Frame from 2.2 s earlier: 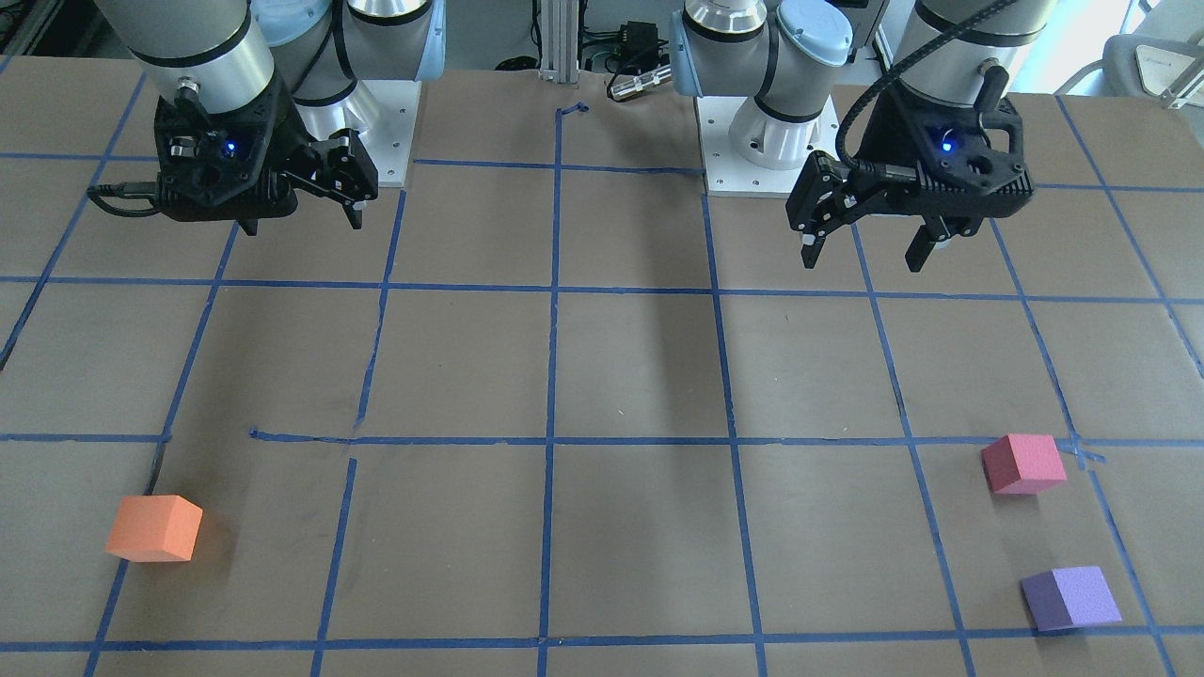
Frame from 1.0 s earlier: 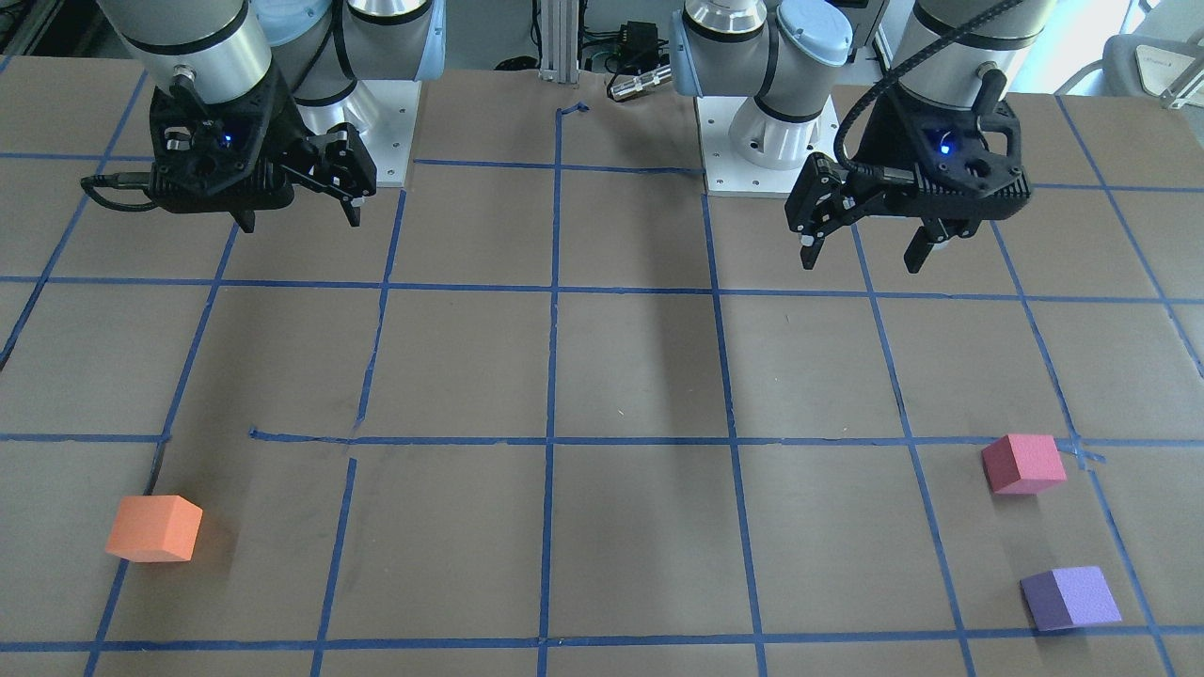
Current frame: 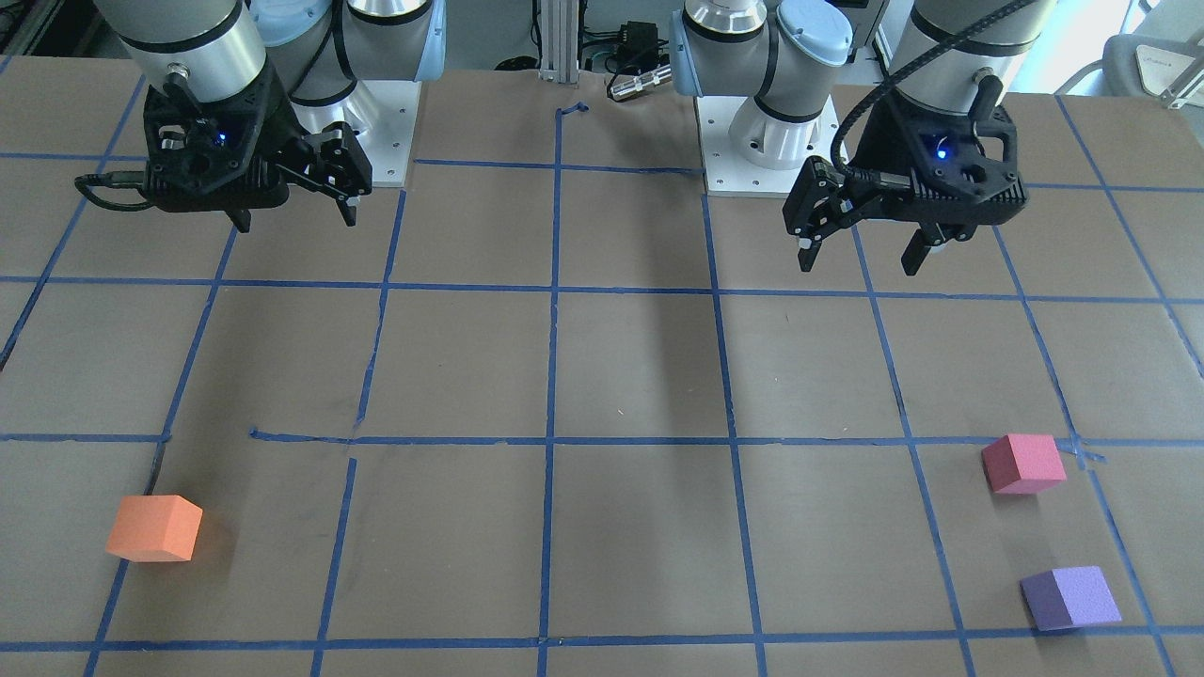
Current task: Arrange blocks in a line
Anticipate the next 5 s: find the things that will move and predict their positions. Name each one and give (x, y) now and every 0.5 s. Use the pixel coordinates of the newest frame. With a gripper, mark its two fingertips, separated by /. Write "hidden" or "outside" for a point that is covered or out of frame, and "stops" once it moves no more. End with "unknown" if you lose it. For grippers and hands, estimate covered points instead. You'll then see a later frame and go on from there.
orange block: (154, 528) (154, 528) (154, 528) (154, 528) (154, 530) (154, 532) (154, 533) (163, 529) (177, 521) (222, 516) (392, 520)
robot's right gripper: (346, 219)/(248, 225) (243, 256)/(144, 253) (160, 352)/(67, 340) (130, 460)/(36, 450) (150, 530)/(57, 534) (178, 534)/(90, 547) (181, 535)/(98, 546) (187, 538)/(114, 544) (167, 542)/(115, 544) (271, 522)/(220, 520) (420, 517)/(370, 516)

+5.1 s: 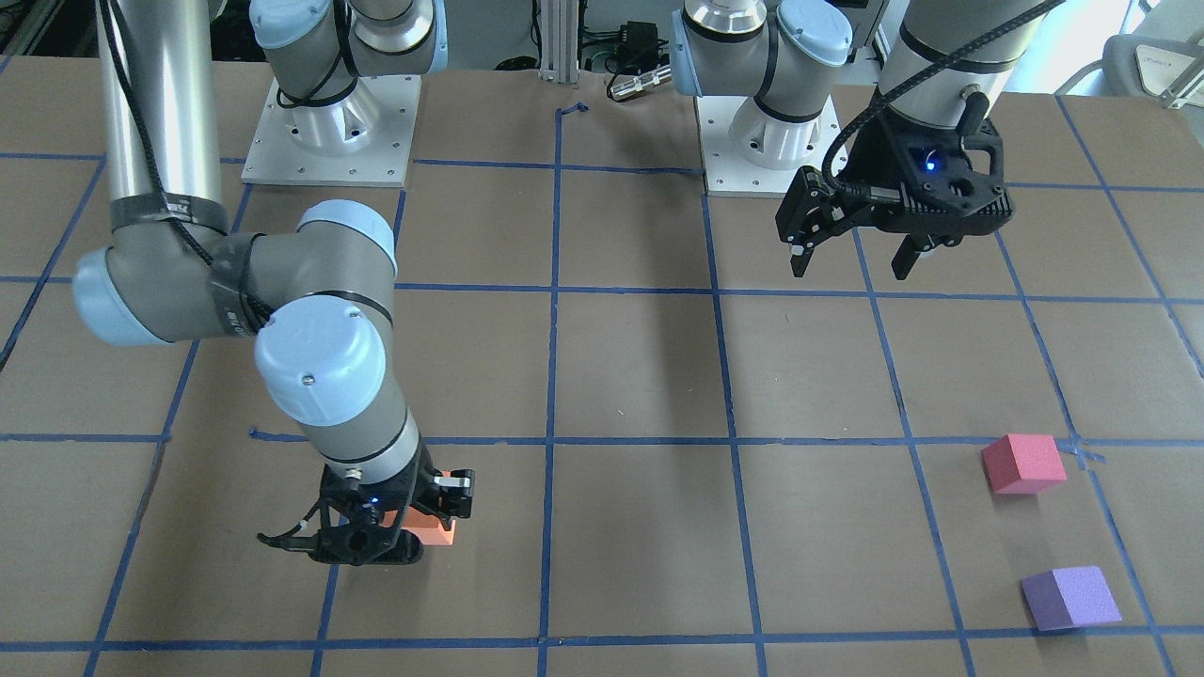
orange block: (421, 521) (487, 535) (553, 550) (568, 553) stops
robot's left gripper: (890, 274)/(798, 272) (889, 274)/(797, 271) (889, 273)/(797, 271) (889, 273)/(797, 271) (888, 272)/(796, 270) (888, 270)/(796, 268) (885, 274)/(793, 271) (903, 261)/(810, 261) (904, 265)/(811, 266) (924, 284)/(823, 283) (768, 430)/(676, 426)
robot's right gripper: (441, 521)/(391, 521) (530, 545)/(481, 548) (588, 556)/(542, 558) (596, 559)/(549, 561) (603, 558)/(538, 561) (608, 546)/(528, 549) (519, 508)/(426, 517) (351, 422)/(244, 433) (313, 395)/(205, 404) (326, 326)/(224, 334) (324, 316)/(222, 323)

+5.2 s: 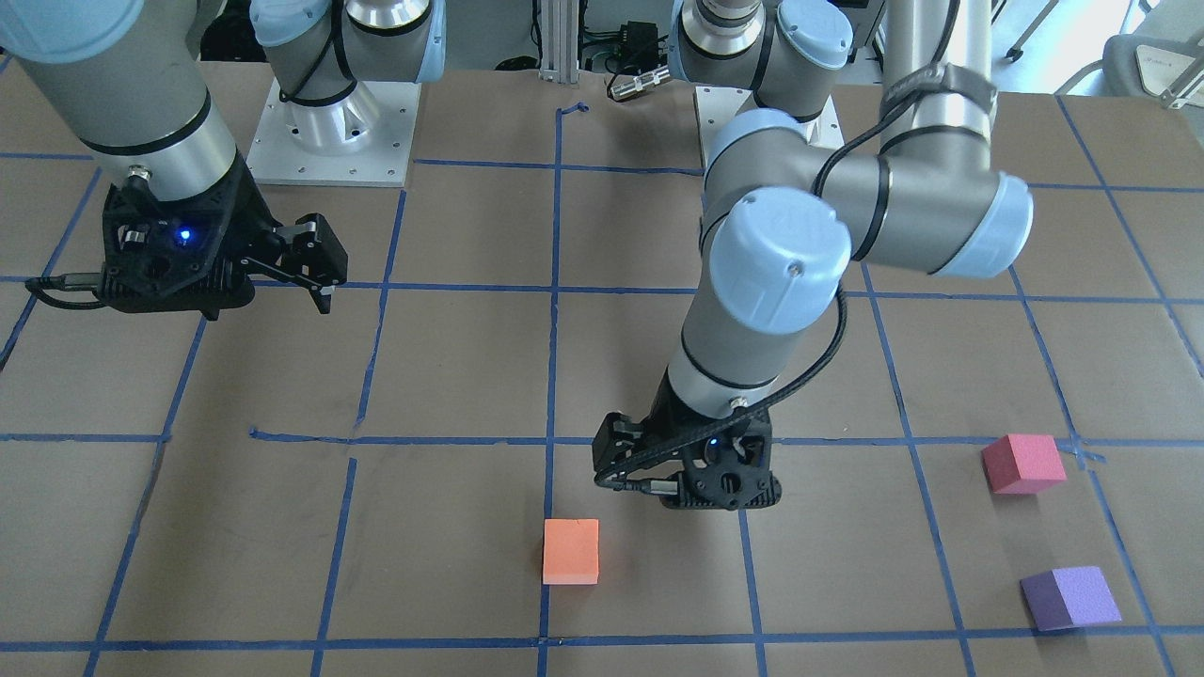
orange block: (570, 551) (569, 555) (568, 558) (566, 562) (677, 576) (877, 573) (1032, 560) (1083, 547) (1099, 539) (1088, 535) (1075, 532)
robot's left gripper: (708, 477)/(622, 479) (620, 523)/(543, 529) (597, 547)/(525, 553) (590, 560)/(545, 564) (717, 574)/(668, 578) (937, 576)/(887, 582) (1064, 557)/(1017, 561) (1109, 549)/(1063, 548) (1108, 543)/(1063, 540) (1093, 538)/(1051, 536) (1076, 535)/(1036, 535)
robot's right gripper: (323, 306)/(221, 312) (329, 287)/(228, 292) (334, 267)/(236, 272) (337, 258)/(239, 263) (333, 259)/(234, 264) (329, 267)/(228, 273) stops

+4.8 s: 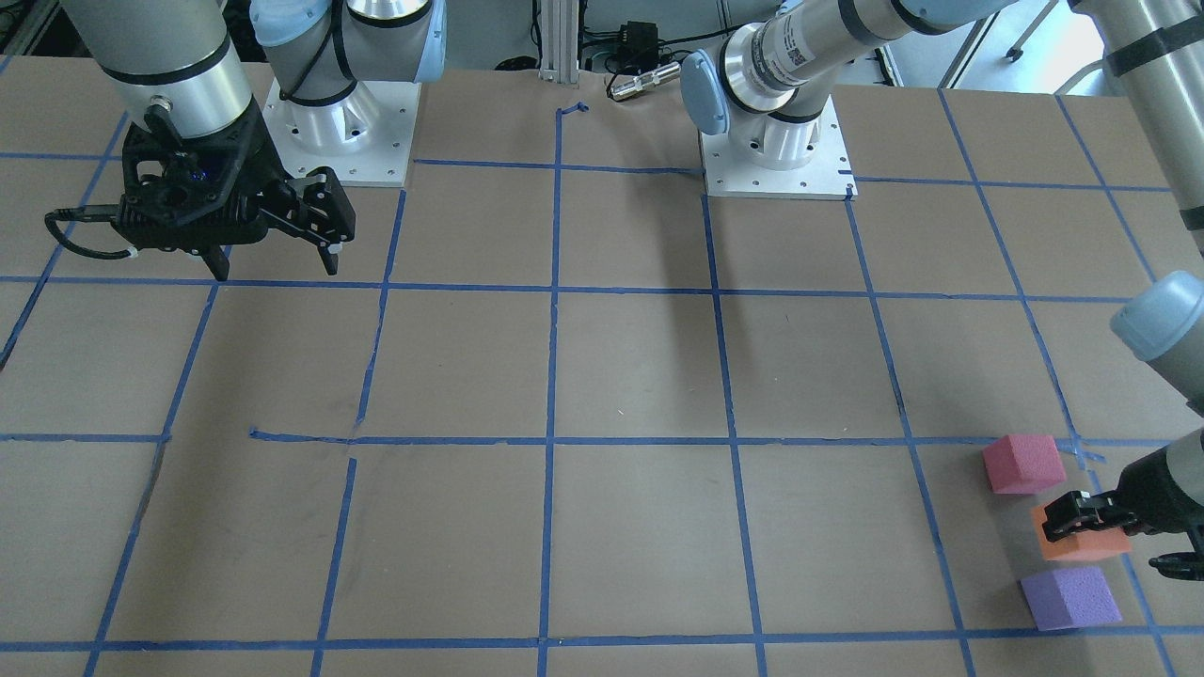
orange block: (1082, 532) (1063, 530) (1059, 529) (1057, 528) (1056, 528) (1050, 528) stops
robot's left gripper: (1086, 535)/(1045, 535) (1069, 536)/(1029, 535) (1067, 535)/(1027, 534) (1066, 535)/(1026, 533) (1066, 535)/(1026, 534) (1074, 536)/(1020, 534) (1089, 535)/(1023, 533) (1082, 503)/(1010, 501) (1019, 402)/(931, 400) (883, 314)/(785, 306) (889, 265)/(789, 257)

